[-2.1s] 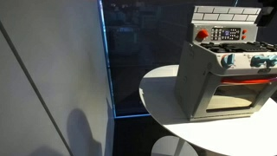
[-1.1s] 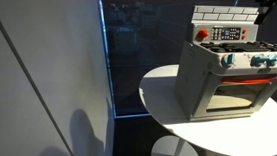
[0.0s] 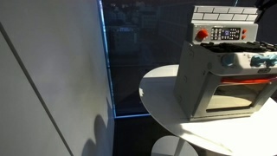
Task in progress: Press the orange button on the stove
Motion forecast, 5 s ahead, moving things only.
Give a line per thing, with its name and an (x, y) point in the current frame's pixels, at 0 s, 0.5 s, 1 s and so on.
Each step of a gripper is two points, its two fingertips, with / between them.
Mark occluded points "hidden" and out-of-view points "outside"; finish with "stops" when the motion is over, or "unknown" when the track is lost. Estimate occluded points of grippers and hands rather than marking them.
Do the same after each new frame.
black robot gripper: (255, 23)/(275, 24) (251, 22)/(275, 26) (249, 21)/(275, 26) (251, 25)/(275, 29) (251, 28)/(275, 31) (249, 29)/(275, 32) (249, 30)/(275, 33) (249, 31)/(275, 34) (249, 32)/(275, 35) (249, 33)/(275, 35) (248, 33)/(275, 36)

